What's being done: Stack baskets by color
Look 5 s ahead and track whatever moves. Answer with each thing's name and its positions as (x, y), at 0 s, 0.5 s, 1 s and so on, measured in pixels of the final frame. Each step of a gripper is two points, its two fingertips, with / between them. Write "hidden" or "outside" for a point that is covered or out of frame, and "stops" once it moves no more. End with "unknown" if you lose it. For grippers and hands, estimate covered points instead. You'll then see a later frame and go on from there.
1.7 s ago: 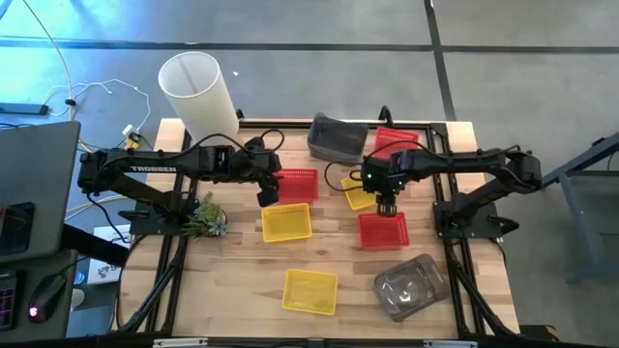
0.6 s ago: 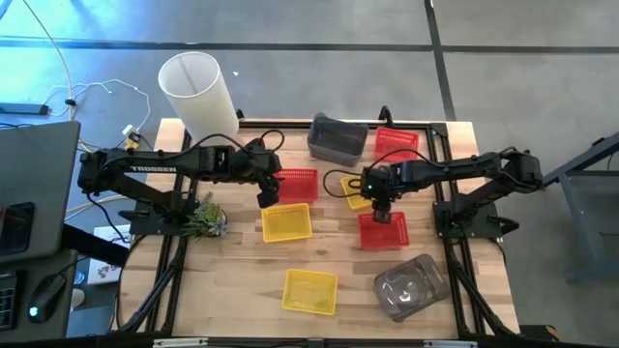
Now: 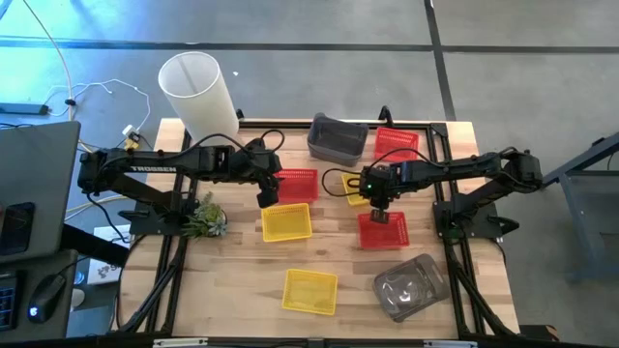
yellow plastic basket: (368, 188) (370, 186) (370, 186) (366, 185) (363, 184) (358, 182) (344, 176) (324, 174) (303, 186) (295, 198) (290, 211)
robot's left gripper: (282, 169)/(284, 178) (282, 170)/(284, 178) (282, 170)/(284, 178) (282, 170)/(284, 178) (280, 171)/(281, 179) (279, 171)/(281, 179) (273, 171)/(275, 179) (258, 159)/(261, 167) (244, 148)/(248, 156) (237, 151)/(241, 159) (237, 152)/(241, 159)
robot's right gripper: (370, 202)/(371, 199) (371, 204)/(371, 204) (368, 203)/(368, 203) (364, 204)/(364, 204) (360, 201)/(360, 201) (357, 197)/(357, 197) (343, 193)/(343, 193) (328, 190)/(328, 190) (308, 202)/(308, 202) (293, 223)/(293, 223) (290, 231)/(290, 231)

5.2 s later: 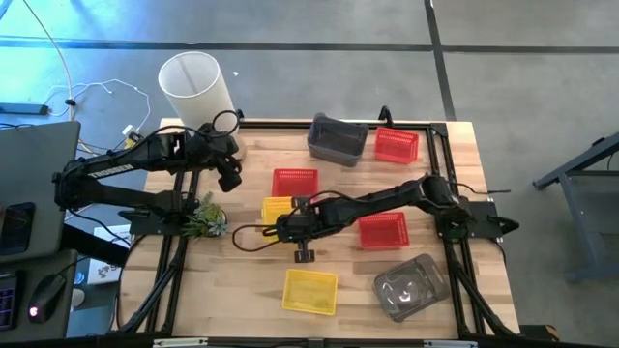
yellow plastic basket: (288, 216) (301, 213) (304, 219) stops
yellow plastic basket: (287, 222) (301, 219) (304, 221) stops
robot's left gripper: (237, 152)/(240, 159) (236, 152)/(240, 160) (236, 152)/(240, 160) (236, 152)/(240, 160) (240, 160)/(243, 168) (245, 158)/(248, 166) (257, 161)/(259, 169) (268, 158)/(269, 167) (274, 152)/(276, 160) (281, 156)/(281, 164) (288, 160)/(288, 168)
robot's right gripper: (292, 232)/(292, 232) (303, 230)/(303, 230) (305, 236)/(305, 236) (304, 240)/(305, 231) (312, 219)/(314, 209) (325, 207)/(327, 197) (324, 202)/(326, 192) (325, 202)/(326, 192) (326, 190)/(328, 180) (365, 185)/(368, 176) (369, 192)/(374, 183)

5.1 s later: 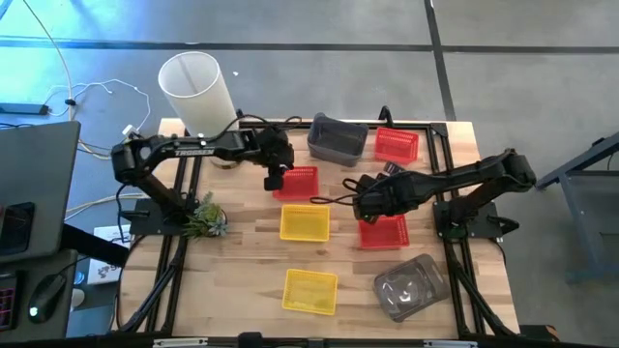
red plastic basket: (295, 183) (295, 183) (296, 183) (298, 180) (300, 177) (304, 182) (308, 188) (314, 192) (322, 196) (330, 199) (350, 198)
robot's left gripper: (288, 162)/(288, 169) (289, 165)/(289, 172) (289, 169)/(289, 169) (288, 166)/(288, 166) (289, 162)/(289, 162) (292, 166)/(292, 166) (295, 173)/(295, 173) (299, 175)/(299, 175) (302, 175)/(304, 181) stops
robot's right gripper: (368, 192)/(373, 183) (366, 194)/(371, 186) (355, 195)/(360, 187) (347, 194)/(352, 187) (331, 183)/(337, 175) (327, 172)/(336, 163) (322, 180)/(331, 171) (326, 176)/(327, 175) (331, 175)/(331, 175) (343, 177)/(343, 177) (364, 167)/(364, 167)

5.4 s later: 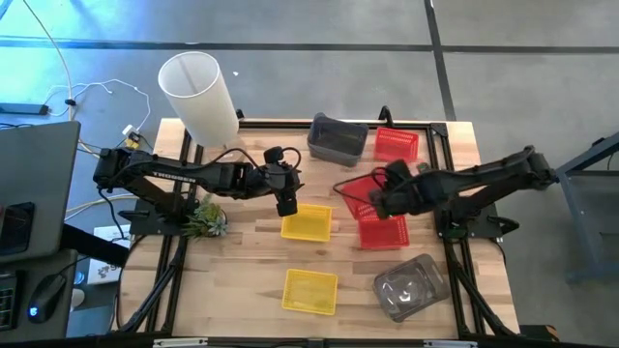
red plastic basket: (367, 196) (382, 209) (383, 222) (383, 227) (382, 230) stops
robot's right gripper: (387, 176)/(387, 176) (400, 201)/(400, 201) (398, 217)/(398, 217) (401, 222)/(401, 222) (400, 223)/(400, 223) (403, 228)/(403, 228) (402, 224)/(405, 224) (398, 221)/(403, 219) (393, 227)/(397, 224) (377, 241)/(378, 235) (370, 246)/(371, 240)

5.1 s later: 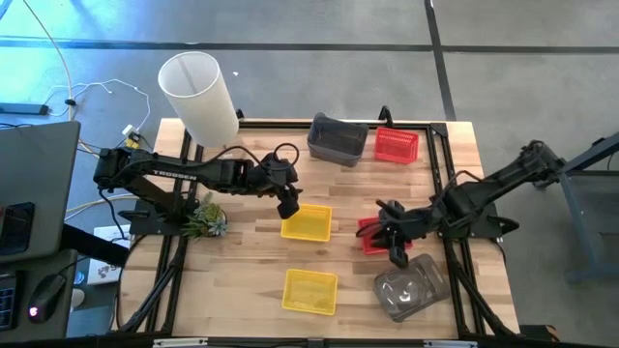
translucent gray container: (411, 287) (411, 287) (411, 287) (411, 287) (411, 287) (411, 287) (411, 288) (410, 290) (402, 293) (397, 293) (390, 287)
robot's right gripper: (371, 246)/(371, 240) (384, 264)/(383, 257) (387, 276)/(385, 269) (392, 272)/(392, 266) (398, 273)/(397, 266) (397, 269)/(397, 263) (395, 272)/(396, 265) (391, 275)/(392, 268) (391, 271)/(391, 270) (391, 271)/(391, 270) (387, 266)/(387, 266)

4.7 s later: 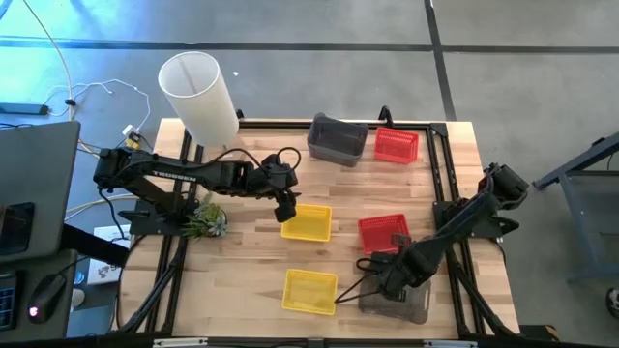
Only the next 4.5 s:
translucent gray container: (396, 294) (387, 282) (374, 247) (358, 190) (352, 147) (352, 117) (352, 96) (350, 111) (347, 126) (347, 136)
robot's left gripper: (297, 184)/(300, 193) (298, 183)/(300, 193) (294, 170)/(296, 180) (277, 146)/(280, 156) stops
robot's right gripper: (389, 270)/(389, 270) (384, 261)/(384, 261) (369, 223)/(369, 223) (350, 168)/(350, 168) (345, 120)/(345, 120) (352, 78)/(352, 78) (356, 76)/(356, 76) (349, 96)/(349, 96) (345, 109)/(345, 109) (346, 116)/(346, 116)

